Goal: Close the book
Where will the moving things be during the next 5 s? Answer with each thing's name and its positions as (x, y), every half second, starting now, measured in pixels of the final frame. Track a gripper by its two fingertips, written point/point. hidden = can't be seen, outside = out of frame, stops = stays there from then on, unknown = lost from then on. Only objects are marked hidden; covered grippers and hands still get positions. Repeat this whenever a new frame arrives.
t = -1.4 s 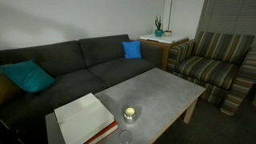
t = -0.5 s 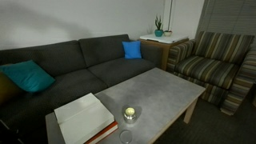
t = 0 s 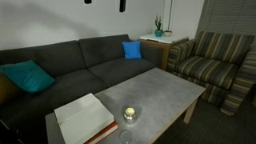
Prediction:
gripper: (123, 10)/(92, 4) (121, 22)/(93, 14) (121, 23)/(94, 15) (114, 23)/(91, 18) (111, 32)/(91, 26) (111, 31)/(92, 25) (112, 32)/(93, 29) (112, 33)/(94, 31) (111, 34)/(93, 32) (103, 48)/(87, 47) (102, 53)/(87, 52)

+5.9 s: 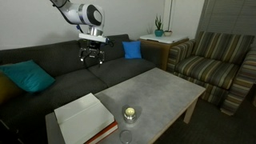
gripper: (99, 67)/(85, 65) (96, 74)/(83, 72) (96, 74)/(83, 71) (93, 78)/(83, 77) (92, 86)/(83, 85) (92, 87)/(83, 85) (89, 94)/(82, 91) (89, 94)/(83, 92) (90, 95)/(84, 92) (90, 101)/(85, 99) (95, 100)/(89, 96)

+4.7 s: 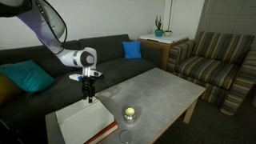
gripper: (91, 102)/(86, 99) (95, 99)/(89, 96) (97, 99)/(91, 96) (105, 98)/(98, 96) (106, 99)/(100, 96) (105, 104)/(100, 98) (104, 103)/(99, 96) (103, 103)/(97, 95) (103, 102)/(95, 95) (104, 100)/(94, 95) (105, 99)/(94, 96)

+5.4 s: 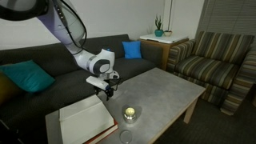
gripper: (108, 99)/(98, 95) (105, 100)/(99, 95) (97, 101)/(93, 98) (102, 100)/(98, 98) (104, 99)/(99, 96) (111, 95)/(106, 91) (111, 97)/(105, 93) (108, 98)/(102, 93) (104, 98)/(100, 96) (101, 98)/(101, 98) (101, 99)/(101, 99)

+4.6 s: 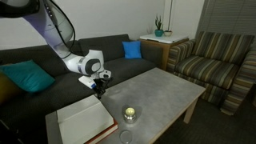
black hardcover book with white pages: (84, 120) (84, 120) (82, 121) (80, 121) (79, 120) (78, 119) (78, 119) (78, 119) (78, 119) (78, 120) (72, 123)
gripper: (100, 98)/(100, 98) (101, 99)/(101, 99) (97, 99)/(97, 99) (95, 100)/(95, 100) (93, 99)/(93, 99) (93, 99)/(93, 99) (93, 99)/(93, 99) (94, 100)/(94, 100) (94, 99)/(93, 99) (93, 99)/(93, 99) (89, 102)/(89, 102)

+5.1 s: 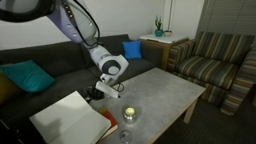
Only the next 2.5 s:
black hardcover book with white pages: (71, 124) (73, 125) (79, 130) (83, 133) stops
gripper: (88, 103)/(88, 103) (88, 102)/(88, 102) (90, 102)/(90, 102) (97, 98)/(97, 98) (105, 93)/(105, 93) (113, 87)/(112, 87)

